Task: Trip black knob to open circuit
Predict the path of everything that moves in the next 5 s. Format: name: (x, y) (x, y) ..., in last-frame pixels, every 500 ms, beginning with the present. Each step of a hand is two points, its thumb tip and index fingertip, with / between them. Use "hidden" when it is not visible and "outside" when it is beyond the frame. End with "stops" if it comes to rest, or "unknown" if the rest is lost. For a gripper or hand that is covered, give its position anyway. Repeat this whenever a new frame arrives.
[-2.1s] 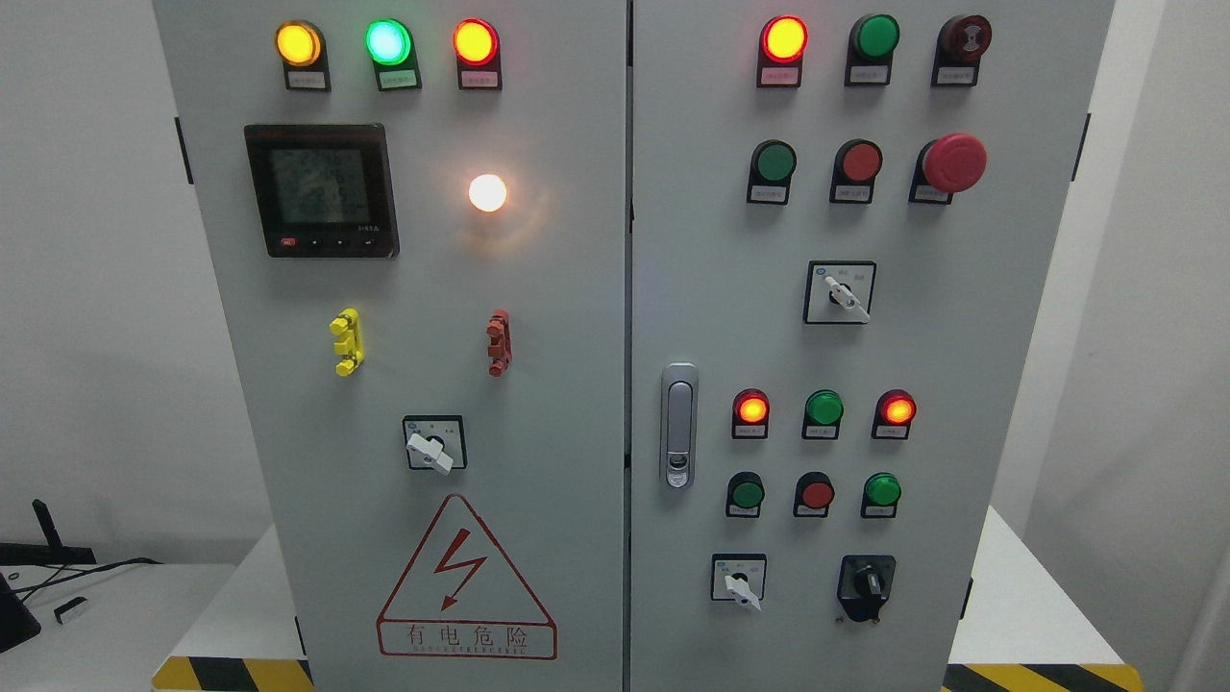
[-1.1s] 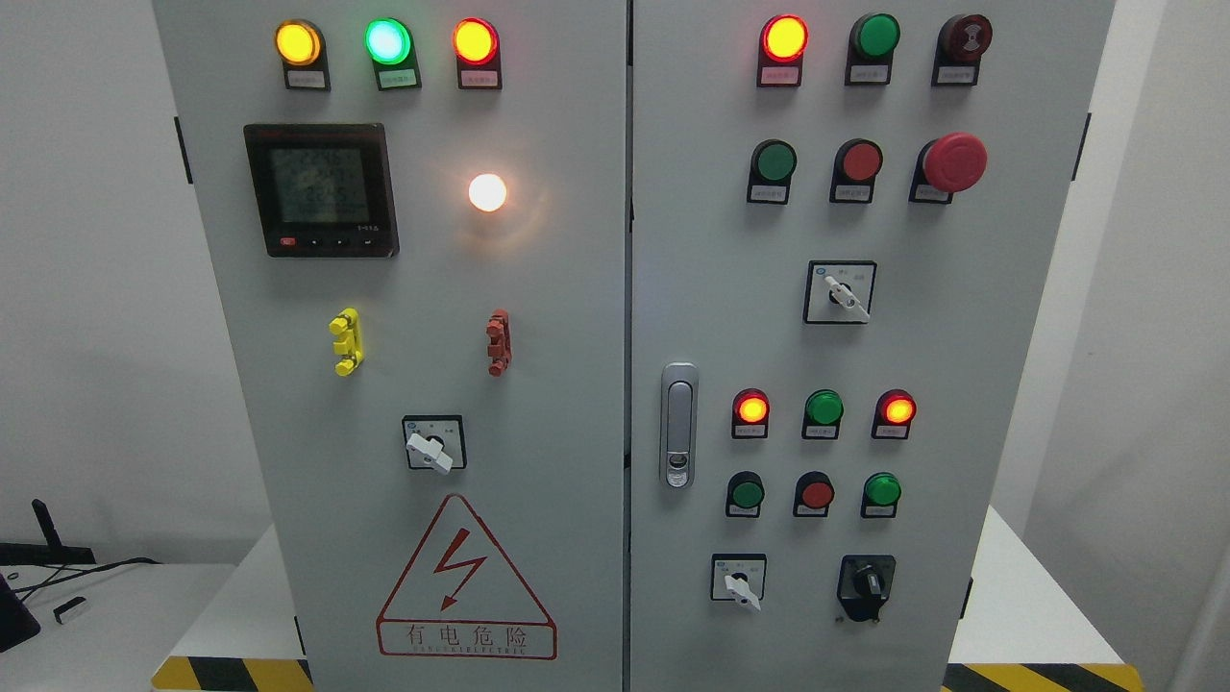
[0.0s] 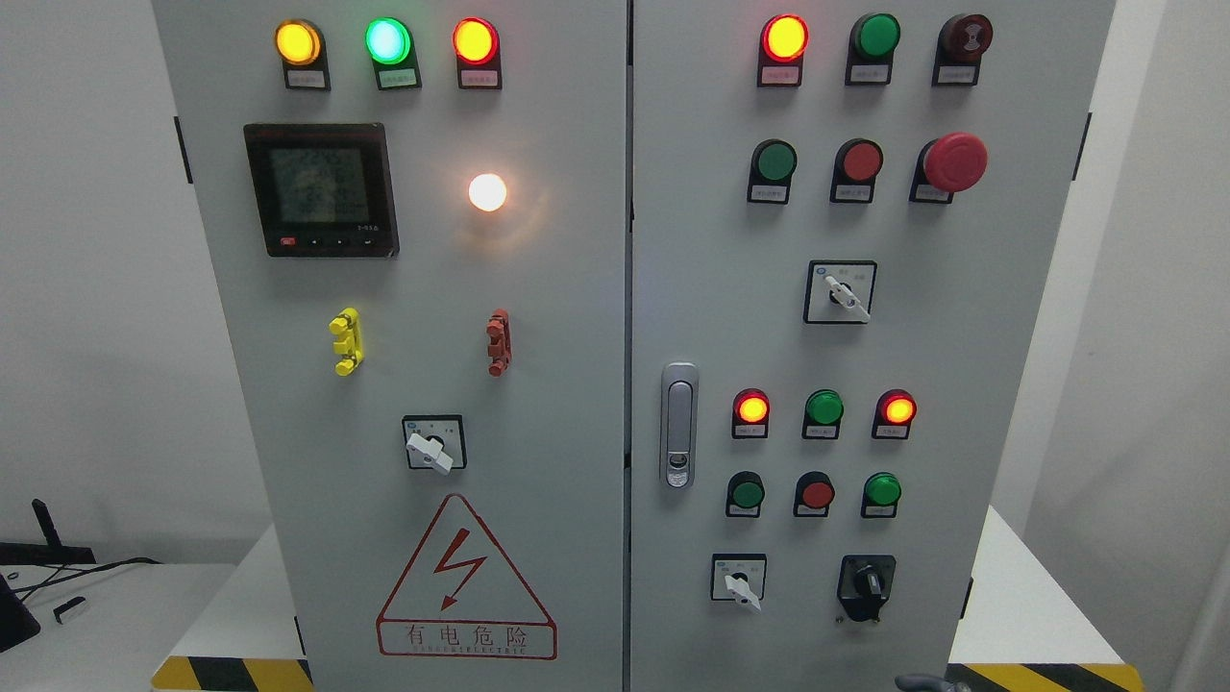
grey robot hand: (861, 690)/(898, 680) (861, 676)/(898, 666) (862, 661)/(898, 651) (863, 644)/(899, 636) (861, 634)/(896, 625) (859, 623)/(894, 614) (857, 616)/(891, 607) (855, 612)/(890, 604) stops

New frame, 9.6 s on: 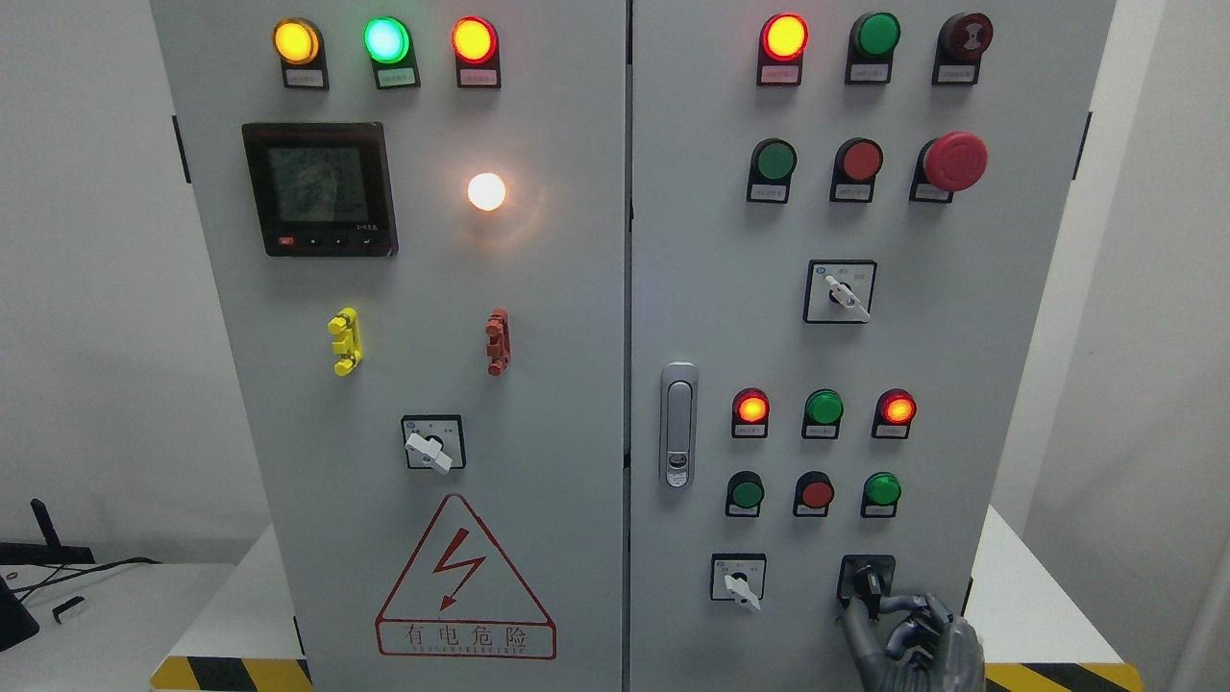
black rotary knob: (871, 588) (871, 588) (871, 588) (865, 587) (860, 587) (856, 586) (852, 584) (848, 584) (843, 582) stops
grey robot hand: (851, 600)/(880, 604) (853, 596)/(880, 602) (855, 594)/(880, 602) (848, 595)/(875, 602) (841, 595)/(870, 602) (835, 595)/(865, 601) (831, 592)/(861, 598) (828, 590)/(858, 596) (824, 590)/(853, 596) stops

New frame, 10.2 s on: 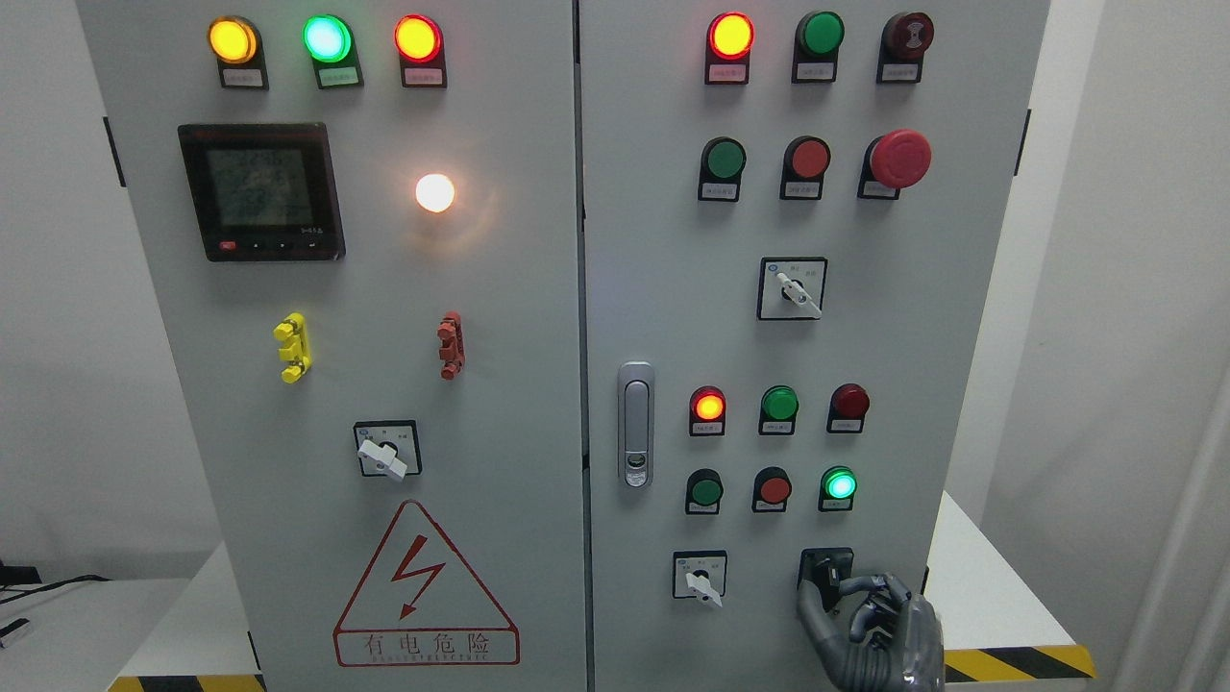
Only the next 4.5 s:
black rotary knob: (826, 581) (828, 581) (831, 581) (833, 581) (835, 581) (839, 581) (843, 582) (847, 583) stops
grey robot hand: (807, 584)/(838, 586) (807, 586)/(842, 586) (808, 586)/(842, 586) (809, 587)/(842, 584) (812, 589)/(845, 585) (815, 591)/(849, 588) (819, 594)/(854, 590) (822, 597)/(861, 592) (829, 601)/(869, 592) (833, 608)/(878, 594)

